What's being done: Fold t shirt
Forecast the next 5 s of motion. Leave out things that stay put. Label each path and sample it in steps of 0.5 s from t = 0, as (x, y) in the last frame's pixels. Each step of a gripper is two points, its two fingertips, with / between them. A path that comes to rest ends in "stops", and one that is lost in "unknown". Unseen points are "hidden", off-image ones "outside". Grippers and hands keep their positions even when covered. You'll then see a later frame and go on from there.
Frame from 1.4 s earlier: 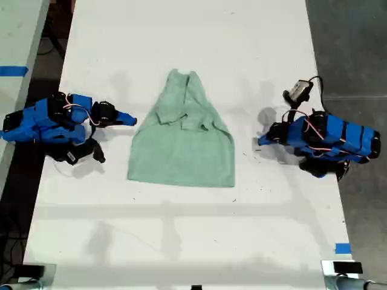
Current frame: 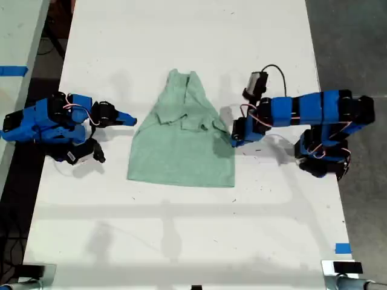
green t-shirt: (182, 140) (185, 141) (190, 142) stops
robot's right gripper: (233, 142)/(235, 142) (237, 155)/(250, 157) (247, 151)/(248, 151) (210, 149)/(211, 149) (210, 144)/(224, 144) (252, 139)/(252, 139) (254, 143)/(255, 143) stops

